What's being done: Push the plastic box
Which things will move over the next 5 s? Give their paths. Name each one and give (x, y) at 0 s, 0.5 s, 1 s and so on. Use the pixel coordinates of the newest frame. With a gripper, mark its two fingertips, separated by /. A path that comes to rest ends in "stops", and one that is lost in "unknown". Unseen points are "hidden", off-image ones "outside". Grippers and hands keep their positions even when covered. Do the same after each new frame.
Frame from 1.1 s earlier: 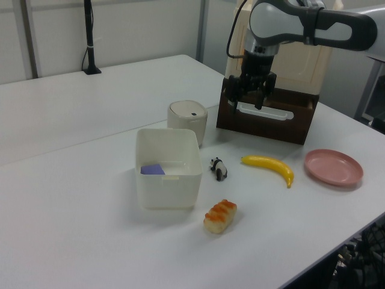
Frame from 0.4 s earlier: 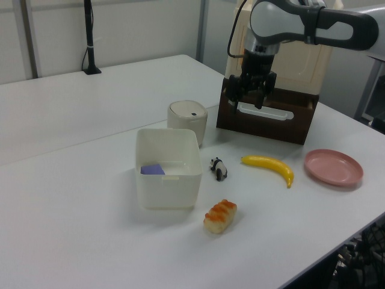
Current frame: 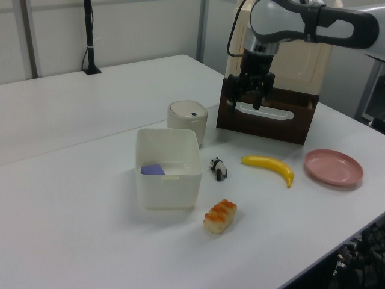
white plastic box: (169, 168) (169, 168) (169, 168) (169, 168) (169, 168) (169, 168) (169, 168) (167, 168) (157, 167) (134, 165) (119, 164)
purple block: (153, 172) (153, 172) (153, 172) (153, 172) (153, 172) (153, 172) (153, 172) (152, 172) (142, 171) (120, 169) (107, 169)
gripper: (255, 109)/(231, 112) (250, 113)/(229, 119) (250, 123)/(239, 134) (242, 130)/(239, 144) (238, 143)/(240, 158) (225, 152)/(227, 168) (215, 153)/(216, 170) (208, 154)/(209, 171) (192, 150)/(193, 168) (169, 152)/(169, 171) (155, 152)/(155, 171)

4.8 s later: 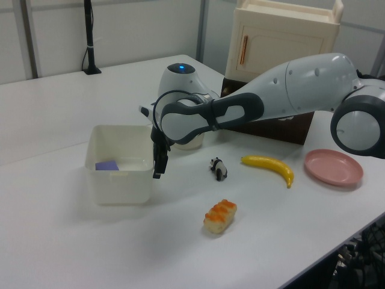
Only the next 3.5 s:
gripper: (156, 157)/(156, 176) (160, 133)/(160, 153) (218, 118)/(218, 134) (263, 105)/(259, 118) (262, 108)/(243, 118) (263, 105)/(241, 113) (263, 103)/(241, 109) (263, 103)/(240, 109)

